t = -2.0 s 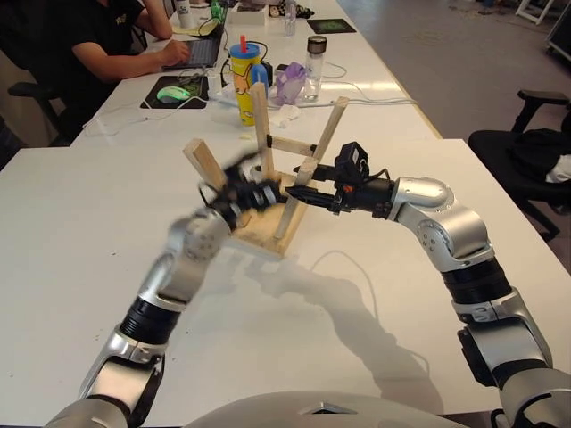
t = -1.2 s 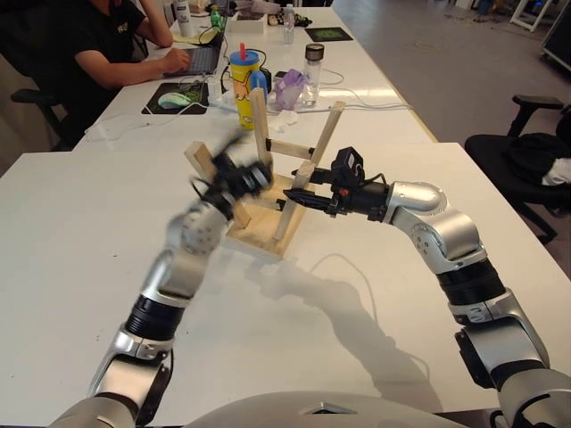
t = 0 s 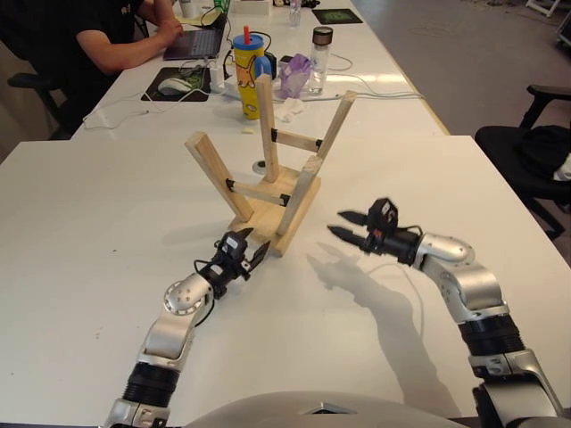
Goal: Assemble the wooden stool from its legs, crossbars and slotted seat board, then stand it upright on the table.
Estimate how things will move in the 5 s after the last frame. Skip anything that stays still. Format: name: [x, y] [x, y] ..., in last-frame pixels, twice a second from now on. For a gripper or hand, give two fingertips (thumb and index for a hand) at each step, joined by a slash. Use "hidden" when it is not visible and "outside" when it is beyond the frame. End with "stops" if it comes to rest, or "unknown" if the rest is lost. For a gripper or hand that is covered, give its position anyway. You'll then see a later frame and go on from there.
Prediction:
wooden stool: [276, 180] [278, 180] [280, 179] [292, 186] [307, 194] [305, 202] [309, 202] [307, 203] [299, 209] [291, 215] [299, 192]
left gripper: [252, 228]/[270, 241] [252, 226]/[269, 238] [252, 224]/[268, 235] [249, 221]/[263, 230] [244, 217]/[256, 225] [231, 222]/[239, 229] [208, 244]/[212, 247] [230, 241]/[235, 244] [227, 253]/[229, 257] [223, 265]/[223, 269] [269, 248]/[269, 252]
right gripper: [327, 226]/[337, 213] [330, 164]/[343, 157] [333, 102]/[348, 101] [301, 125]/[311, 124] [260, 169]/[265, 165] [267, 218]/[269, 214] [307, 274]/[310, 271] [359, 256]/[361, 251] [356, 261]/[357, 255] [352, 266]/[353, 259] [307, 225]/[310, 221]
hand (seated person) on the left: [178, 25]/[183, 30] [182, 31]/[187, 36] [186, 37]/[192, 41] [186, 38]/[191, 42] [184, 38]/[189, 43] [181, 35]/[187, 40] stops
hand (seated person) on the right: [166, 22]/[176, 29] [171, 27]/[181, 33] [176, 32]/[186, 38] [175, 33]/[186, 40] [173, 34]/[183, 40] [169, 31]/[180, 37] stops

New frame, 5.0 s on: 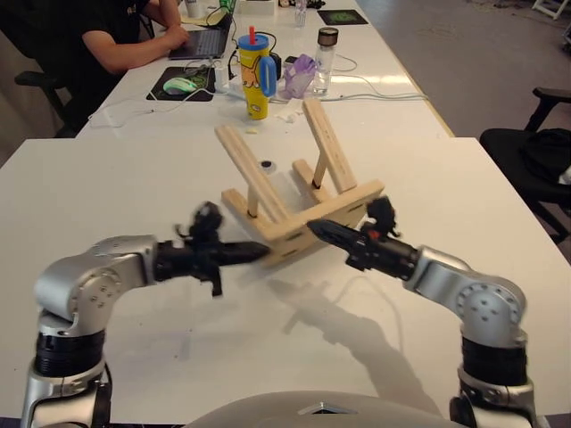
wooden stool: [299, 192] [315, 186] [313, 185] [314, 184] [315, 182] [316, 170] [315, 160] [315, 160] [315, 160] [269, 120] [190, 99]
left gripper: [269, 248]/[269, 252] [261, 264]/[265, 274] [296, 229]/[310, 243] [313, 230]/[328, 243] [330, 231]/[346, 243] [306, 221]/[322, 231] [280, 206]/[295, 215] [285, 201]/[301, 211] [297, 200]/[310, 210] [256, 155]/[268, 152] [168, 124]/[174, 111]
right gripper: [307, 225]/[310, 221] [343, 197]/[349, 193] [390, 137]/[394, 134] [366, 145]/[378, 145] [343, 153]/[361, 155] [336, 153]/[357, 157] [340, 152]/[362, 156] [341, 151]/[362, 156] [339, 153]/[361, 157] [377, 127]/[389, 124] [370, 132]/[383, 128]

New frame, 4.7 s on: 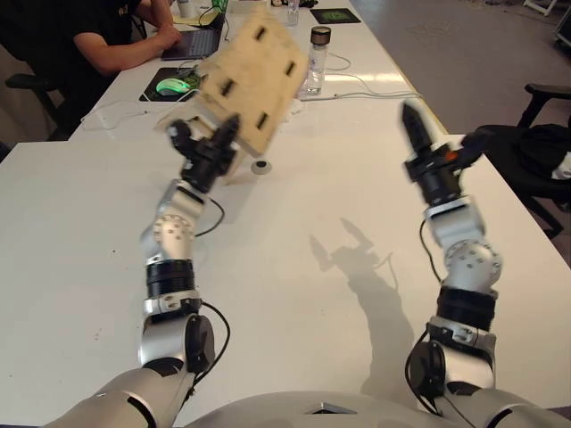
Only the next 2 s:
wooden stool: [239, 94] [157, 103] [120, 115] [120, 115] [112, 114]
left gripper: [227, 126]/[238, 114] [128, 123]/[131, 109] [79, 117]/[79, 100] [75, 121]/[69, 86] [143, 169]/[144, 149]
right gripper: [401, 109]/[407, 102] [349, 147]/[367, 146] [317, 173]/[343, 174] [310, 190]/[335, 190] [310, 193]/[338, 193]
hand (seated person) on the left: [175, 30]/[181, 36] [178, 27]/[184, 32] [178, 28]/[184, 32] [179, 30]/[190, 37] [182, 30]/[194, 37]
helper's hand: outside outside outside [116, 45]/[133, 46] [107, 60]/[120, 53]

